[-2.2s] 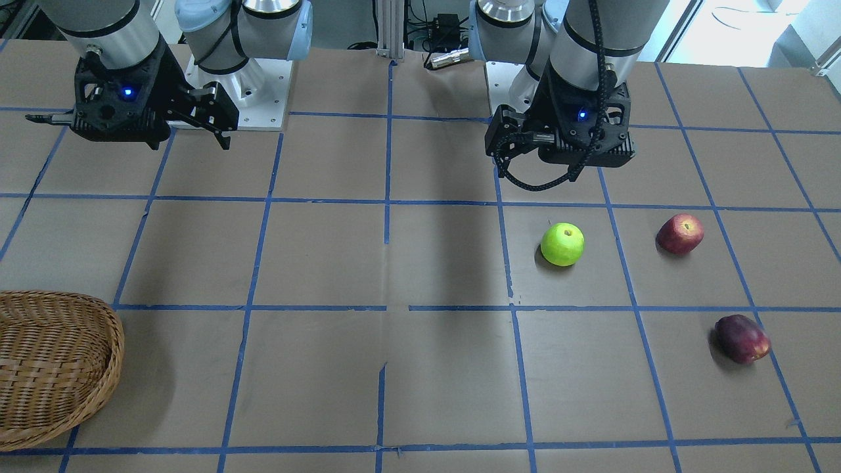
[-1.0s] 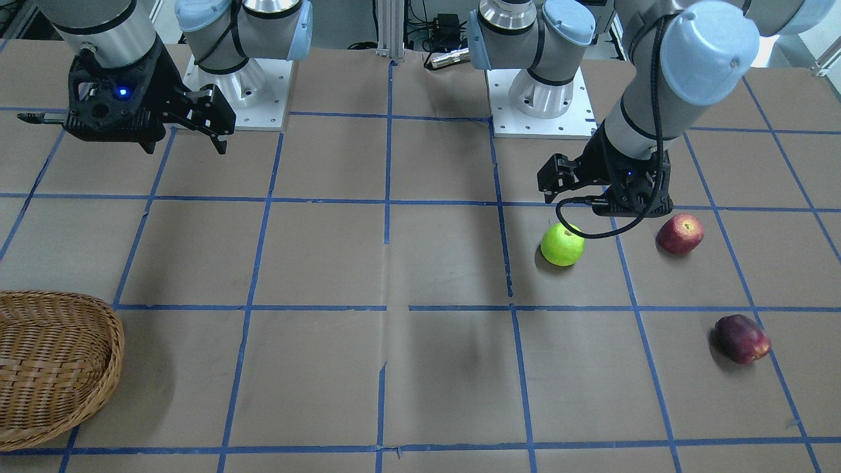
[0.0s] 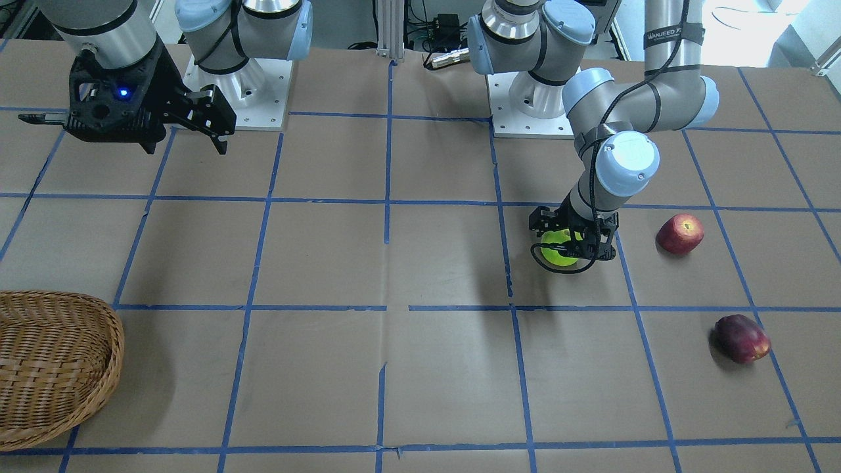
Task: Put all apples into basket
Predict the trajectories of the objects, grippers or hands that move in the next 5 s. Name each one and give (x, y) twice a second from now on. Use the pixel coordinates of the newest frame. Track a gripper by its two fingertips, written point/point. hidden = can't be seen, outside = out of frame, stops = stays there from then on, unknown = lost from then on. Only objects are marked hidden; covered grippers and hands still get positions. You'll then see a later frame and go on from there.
green apple: (562, 244) (552, 261) (489, 279) (421, 296) (384, 309) (384, 309) (384, 309) (384, 309) (384, 309) (383, 309) (368, 318)
robot's left gripper: (582, 237)/(539, 233) (579, 249)/(542, 248) (515, 264)/(478, 269) (418, 285)/(379, 293) (421, 286)/(374, 294) (550, 267)/(496, 271) (685, 257)/(630, 254) (755, 284)/(699, 272) (791, 316)/(735, 302) (788, 344)/(736, 330) (778, 351)/(729, 338)
robot's right gripper: (223, 151)/(158, 150) (222, 151)/(156, 150) (224, 152)/(160, 151) (225, 158)/(160, 158) (232, 177)/(171, 177) (260, 216)/(202, 211) (336, 258)/(282, 251) (382, 283)/(332, 275) (401, 297)/(353, 289) (403, 302)/(357, 295) (409, 307)/(364, 300)

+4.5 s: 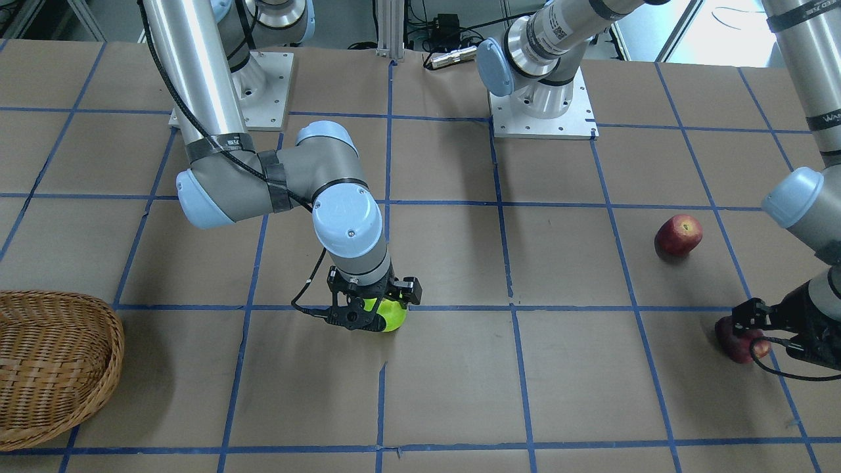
green apple: (384, 309) (368, 318) (352, 327) (299, 338) (149, 352) (43, 359) (9, 353) hidden hidden hidden hidden
dark purple apple: (741, 339) (744, 340) (748, 341) (750, 341) (748, 338) (717, 332) (638, 321) (530, 305) (411, 288) (383, 286) (377, 291)
robot's left gripper: (788, 344)/(736, 330) (778, 351)/(729, 338) (772, 351)/(726, 339) (772, 349)/(729, 337) (770, 344)/(728, 332) (762, 338)/(722, 327) (678, 321)/(636, 317) (533, 303)/(491, 308) (426, 279)/(385, 283) (408, 280)/(364, 284) (468, 259)/(417, 265)
robot's right gripper: (403, 302)/(357, 295) (409, 307)/(364, 300) (402, 314)/(360, 307) (328, 337)/(280, 327) (164, 358)/(110, 353) (70, 352)/(13, 356) (18, 346)/outside outside outside outside (103, 340)/(39, 344)

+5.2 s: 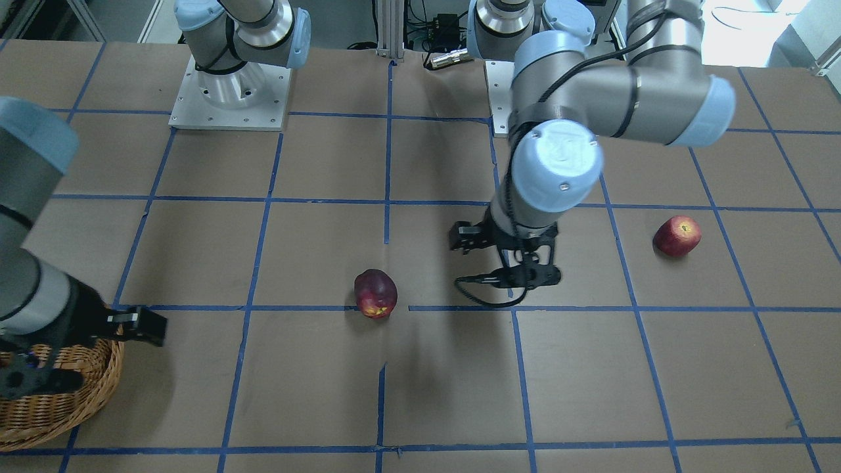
dark purple apple: (376, 293) (376, 293) (376, 293) (376, 293) (376, 295) (375, 300) (288, 312) (136, 321) (62, 334) (31, 348) (16, 356)
red apple: (679, 235) (679, 235) (678, 237) (676, 238) (675, 240) (675, 242) (658, 245) (619, 247) (545, 261) (451, 280) (400, 292)
robot's left gripper: (516, 245)/(463, 249) (642, 212)/(590, 208) (706, 223)/(658, 214) (704, 238)/(660, 226) (699, 240)/(656, 229) (693, 247)/(652, 236) (693, 249)/(658, 241) (660, 250)/(622, 244) (548, 267)/(510, 269) (448, 287)/(411, 290) (415, 291)/(379, 295)
robot's right gripper: (159, 339)/(96, 340) (304, 318)/(245, 316) (380, 301)/(326, 306) (403, 288)/(354, 295) (402, 290)/(355, 297) (398, 298)/(359, 305) (353, 313)/(308, 315) (164, 339)/(115, 330) (49, 340)/outside (33, 361)/outside (43, 363)/outside

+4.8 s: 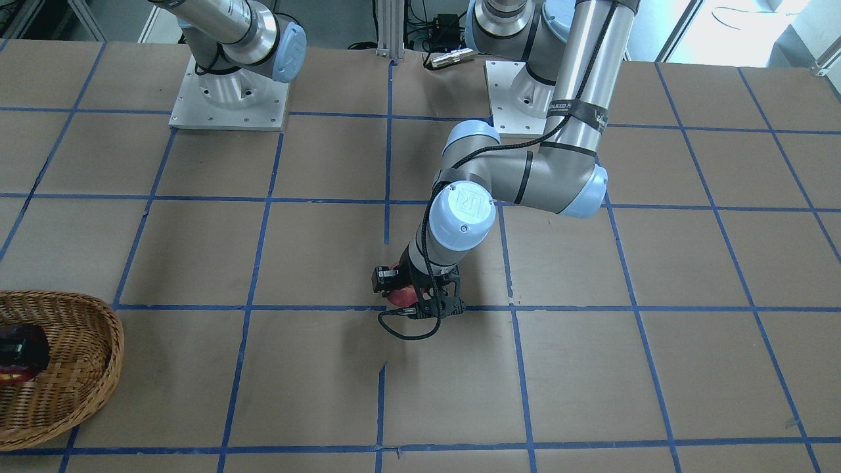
red apple: (402, 290) (398, 293) (395, 296) (393, 297) (393, 297) (393, 297) (393, 297) (368, 306) (334, 318) (278, 329) (164, 337)
robot's left gripper: (423, 287)/(387, 291) (416, 294)/(374, 300) (437, 266)/(390, 273) (494, 196)/(441, 197) (570, 158)/(512, 154) (597, 170)/(536, 165) stops
robot's right gripper: (42, 363)/outside (37, 359)/outside (100, 327)/(35, 326) (268, 314)/(209, 309) (368, 313)/(316, 302) (416, 319)/(370, 305) (411, 307)/(367, 293) (415, 301)/(375, 288) (400, 313)/(364, 300) (294, 338)/(253, 324) (176, 346)/(131, 338)

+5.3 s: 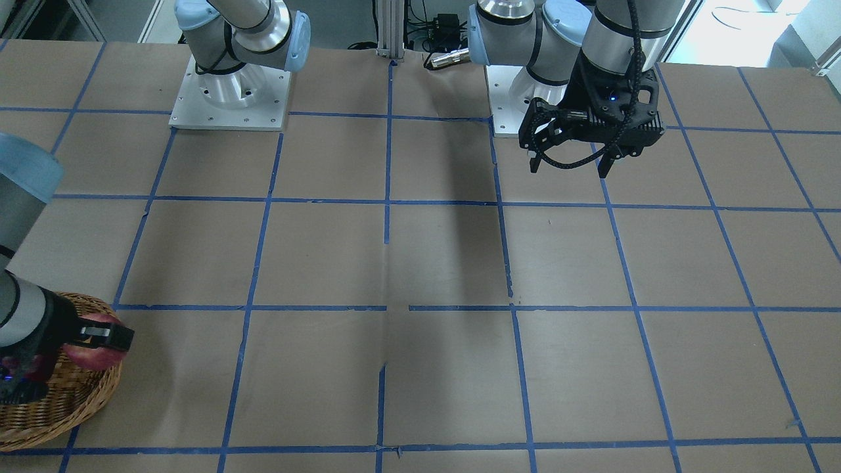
red apple: (95, 342) (79, 343) (66, 345) (77, 348) stops
robot's right gripper: (119, 343)/(71, 338) (85, 341)/(37, 337) (93, 343)/(46, 341) (97, 342)/(40, 341) (86, 314)/(24, 313) (138, 261)/(72, 255) (221, 203)/(159, 194) (231, 152)/(168, 145) (228, 141)/(164, 133) (231, 152)/(167, 146) (231, 152)/(167, 147)

